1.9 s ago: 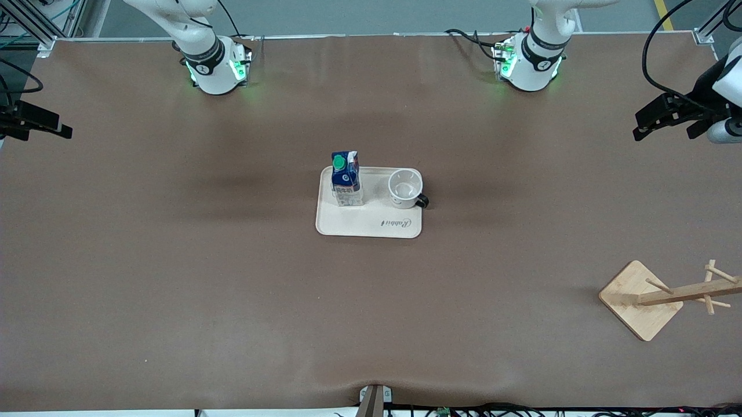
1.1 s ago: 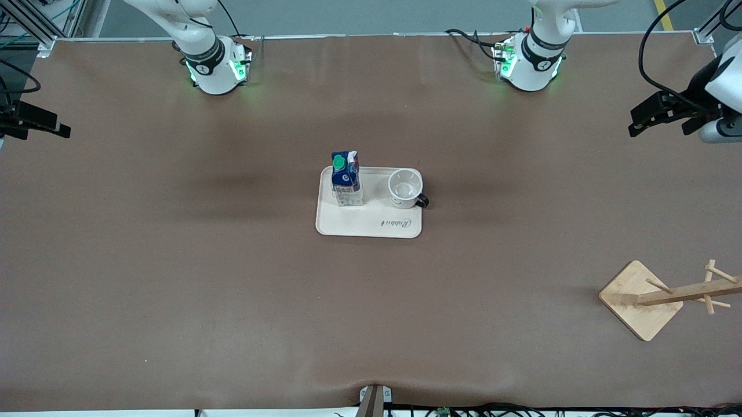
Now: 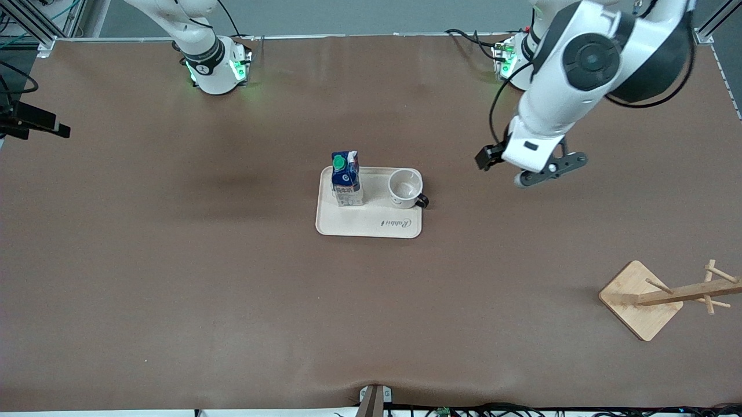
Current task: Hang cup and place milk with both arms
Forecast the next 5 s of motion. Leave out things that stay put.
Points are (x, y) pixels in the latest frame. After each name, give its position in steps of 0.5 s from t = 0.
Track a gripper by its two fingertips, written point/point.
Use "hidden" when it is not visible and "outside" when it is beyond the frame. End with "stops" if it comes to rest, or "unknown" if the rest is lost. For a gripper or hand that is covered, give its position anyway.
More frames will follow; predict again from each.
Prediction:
white smiley mug: (406, 189) (406, 189) (406, 189) (404, 191) (403, 193) (402, 196) (451, 207) (500, 218) (584, 212) (648, 223) (671, 231)
robot's left gripper: (486, 165)/(523, 152) (434, 179)/(463, 159) (415, 180)/(438, 161) (409, 186)/(426, 169) (408, 183)/(420, 173) (410, 185)/(411, 184) (441, 200)/(443, 199) (516, 212)/(518, 211) (607, 209)/(610, 208) (673, 225)/(677, 225) (700, 234)/(704, 235)
robot's right gripper: (29, 135)/(68, 133) (30, 134)/(68, 133) (30, 134)/(68, 133) (30, 134)/(68, 133) (29, 139)/(68, 136) (28, 154)/(67, 151) (54, 170)/(88, 165) (83, 183)/(115, 180) (119, 173)/(147, 171) (224, 169)/(259, 163) (290, 174)/(325, 168)

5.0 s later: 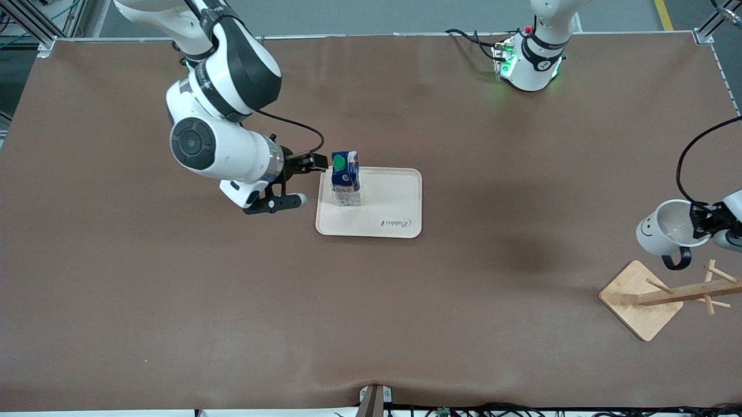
white smiley mug: (670, 231) (688, 236) (695, 240) (699, 245) (702, 250) (693, 284) (693, 278) (696, 268) stops
blue and white milk carton: (347, 178) (347, 178) (349, 179) (351, 180) (353, 181) (305, 184) (240, 189) (175, 197) (165, 200) (156, 203) (148, 205)
robot's left gripper: (698, 234)/(701, 235) (718, 239)/(722, 240) (725, 245)/(728, 246) (732, 247)/(736, 248) (729, 252)/(736, 253) (708, 250)/outside (677, 228)/(722, 226) (672, 203)/(720, 198) (667, 193)/(716, 189) (664, 183)/(715, 180) (648, 157)/(701, 153)
robot's right gripper: (289, 174)/(323, 168) (313, 170)/(346, 165) (332, 167)/(363, 162) (327, 171)/(359, 165) (340, 167)/(360, 165) (295, 168)/(314, 168) (219, 176)/(238, 176) (147, 185)/(166, 185) (120, 193)/(136, 192) (125, 194)/(141, 193) (120, 192)/(145, 190)

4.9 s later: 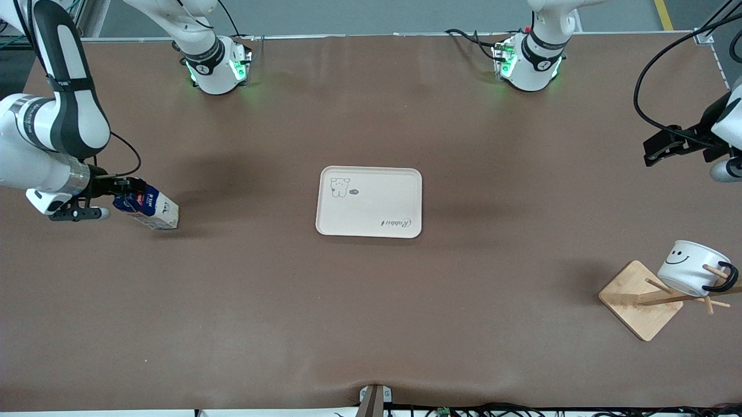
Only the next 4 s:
robot's left gripper: (649, 161)/(703, 158) (648, 141)/(699, 137) (643, 141)/(692, 137) (643, 141)/(693, 138) (642, 141)/(692, 138) (640, 140)/(691, 137) (625, 138)/(675, 137) (628, 137)/(679, 136) unknown
robot's right gripper: (122, 193)/(142, 191) (113, 190)/(144, 188) (89, 197)/(123, 192) outside/(43, 200) outside/(44, 146) (25, 124)/(72, 116) (21, 126)/(72, 118) (13, 132)/(65, 124) unknown

